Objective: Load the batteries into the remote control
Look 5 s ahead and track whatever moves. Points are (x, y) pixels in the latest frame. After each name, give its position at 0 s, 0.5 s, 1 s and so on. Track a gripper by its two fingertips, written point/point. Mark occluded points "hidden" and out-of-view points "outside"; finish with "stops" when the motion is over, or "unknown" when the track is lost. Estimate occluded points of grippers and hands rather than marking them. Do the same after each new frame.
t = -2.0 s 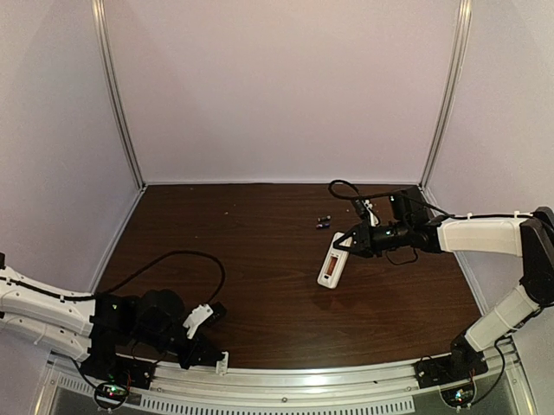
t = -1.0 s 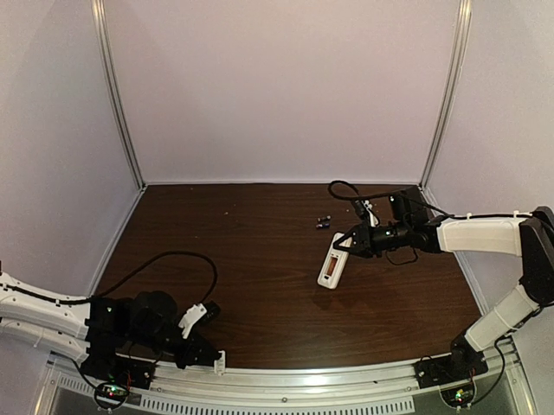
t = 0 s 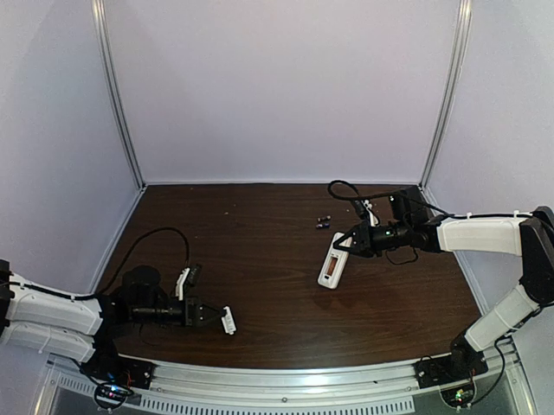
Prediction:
white remote control: (334, 260) (344, 253) (357, 247) (361, 249) (366, 250) (368, 251) (359, 255) (346, 261) (319, 265) (294, 270) (292, 271)
small white battery cover: (229, 320) (235, 282) (241, 273) stops
robot's left gripper: (224, 312)/(224, 312) (233, 267)/(234, 267) (236, 267)/(240, 265) (236, 237)/(249, 237) (283, 214)/(296, 223) (306, 211)/(316, 222) (313, 210)/(322, 219) (302, 209)/(314, 216) (278, 202)/(290, 208) (262, 216)/(275, 221) (260, 217)/(273, 222)
robot's right gripper: (335, 245)/(338, 247) (345, 235)/(348, 237) (360, 231)/(363, 234) (366, 232)/(368, 234) (370, 234)/(373, 237) (371, 235)/(374, 238) (371, 236)/(374, 238) (355, 244)/(358, 246) (314, 252)/(317, 254) (293, 255)/(300, 258) (300, 248)/(311, 251)

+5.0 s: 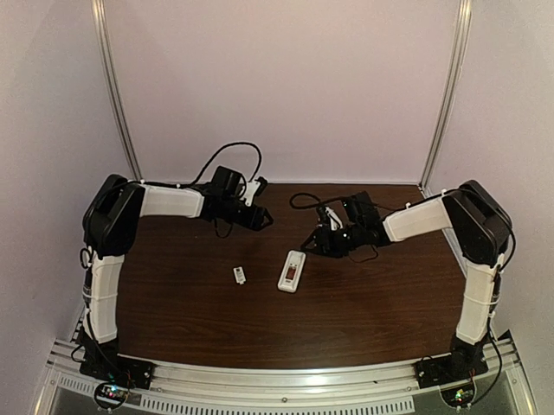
purple battery: hidden (323, 227) (323, 227) (323, 227) (323, 228) (325, 235) (327, 246) (329, 259) (332, 271) (334, 282) (336, 292)
black battery: hidden (324, 219) (324, 219) (324, 219) (323, 223) (322, 230) (321, 235) (320, 236) (318, 237) (321, 238) (344, 243)
robot's right gripper: (303, 248)/(314, 251) (323, 214)/(336, 216) (322, 210)/(335, 211) (321, 212)/(330, 211) (323, 218)/(328, 217) (324, 226)/(328, 226) (327, 237)/(331, 236) (320, 230)/(328, 229) (315, 234)/(322, 232) (325, 241)/(326, 240) (333, 249)/(334, 249)

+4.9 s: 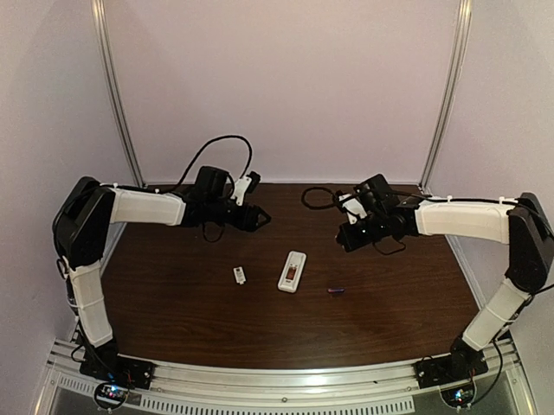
purple battery: (336, 290) (338, 301) (340, 309) (341, 325) (323, 342) (301, 355) (289, 356) (285, 328) (246, 243) (218, 231) hidden
black battery: (340, 241) (367, 256) (388, 249) (393, 247) (394, 247) (392, 248) (389, 250) (374, 257) (319, 274) (259, 304) (258, 309)
robot's left gripper: (257, 215)/(271, 221) (289, 254)/(297, 267) (340, 278)/(342, 295) (346, 302)/(346, 314) (332, 306)/(333, 324) (303, 322)/(293, 354) (297, 348)/(291, 361) (285, 334)/(285, 337) (240, 239)/(242, 240) (217, 234)/(219, 235) (221, 255)/(223, 256)
robot's right gripper: (338, 241)/(339, 240) (362, 260)/(363, 259) (390, 245)/(391, 245) (393, 243)/(394, 243) (393, 245)/(394, 245) (391, 245)/(392, 245) (391, 245)/(392, 245) (376, 255)/(377, 255) (315, 270)/(316, 270) (254, 302)/(256, 301) (253, 307)/(260, 302)

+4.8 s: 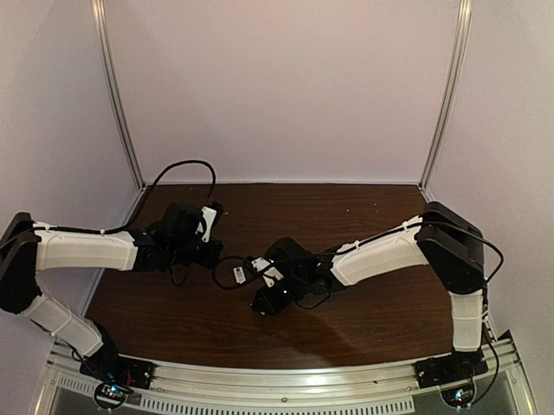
white remote control: hidden (292, 271) (292, 271) (292, 271) (292, 271) (292, 271) (293, 269) (304, 265) (323, 262) stops
robot's left gripper: (219, 246)/(221, 247) (223, 276)/(225, 277) (231, 298)/(232, 298) (228, 294)/(240, 300) (254, 259)/(281, 275) (274, 275)/(301, 289) (283, 276)/(297, 283) (286, 269)/(300, 279) (307, 268)/(320, 282) stops
robot's right gripper: (254, 308)/(259, 304) (251, 298)/(261, 291) (276, 238)/(291, 232) (325, 205)/(350, 201) (355, 198)/(381, 199) (355, 214)/(379, 216) (356, 218)/(379, 220) (347, 239)/(362, 244) (339, 241)/(346, 247) (332, 253)/(337, 257) (331, 254)/(334, 257)

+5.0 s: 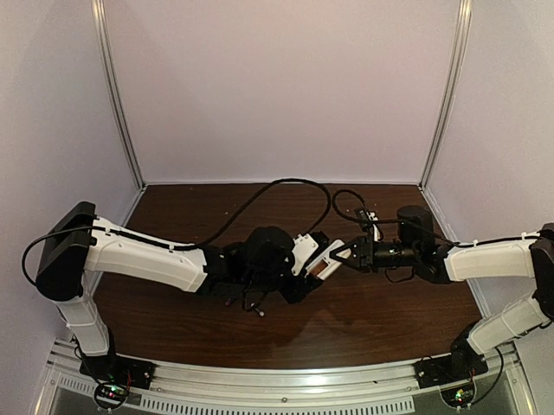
white remote control: (325, 262) (328, 262) (341, 259) (344, 260) (345, 260) (345, 260) (345, 260) (342, 270) (333, 279) (323, 287) (319, 288)
black battery: (258, 310) (258, 310) (258, 310) hidden hidden hidden hidden hidden (304, 292) (309, 292) (311, 291)
robot's left gripper: (309, 268)/(321, 282) (300, 259)/(321, 283) (251, 282)/(273, 296) (248, 313)/(268, 317) (255, 308)/(272, 310) (250, 311)/(263, 313) (251, 309)/(258, 310) (263, 299)/(264, 300) (296, 293)/(297, 294) (308, 295)/(309, 296) (307, 292)/(308, 293)
robot's right gripper: (331, 254)/(334, 257) (331, 255)/(333, 257) (348, 248)/(351, 250) (350, 250)/(353, 251) (351, 250)/(354, 251) (351, 250)/(354, 251) (351, 250)/(354, 251) (348, 253)/(350, 255) (341, 265)/(343, 268) (329, 274)/(330, 277) (325, 276)/(326, 280)

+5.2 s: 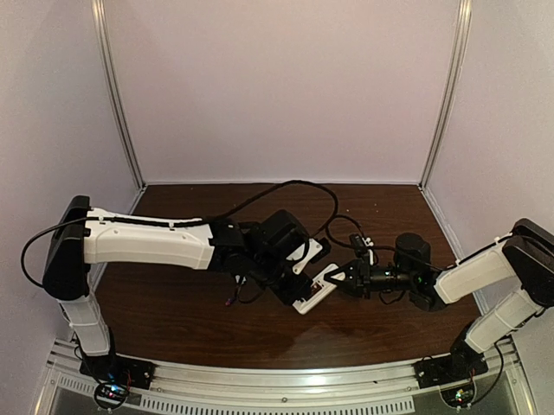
white remote control: (319, 289) (317, 290) (317, 290) (313, 292) (314, 298) (315, 305) (314, 313) (312, 319) (310, 322) (309, 324) (308, 327)
black battery: (311, 290) (310, 292) (310, 292) (306, 296) (307, 302) (309, 311) (309, 318) (308, 324) hidden hidden hidden
robot's left gripper: (307, 293)/(308, 293) (305, 294)/(307, 296) (302, 292)/(309, 299) (291, 275)/(305, 286) (270, 270)/(276, 290) (287, 311)/(283, 328) (296, 314)/(289, 334) (304, 327)/(295, 345) (304, 333)/(295, 349) (304, 338)/(299, 347) (306, 335)/(302, 344)
robot's right gripper: (325, 277)/(326, 280) (323, 279)/(325, 283) (323, 279)/(325, 283) (322, 280)/(323, 284) (322, 285)/(323, 288) (320, 292)/(322, 295) (318, 299)/(319, 302) (314, 305)/(316, 308) (312, 308)/(313, 310) (311, 310)/(312, 312) (310, 312)/(311, 314)

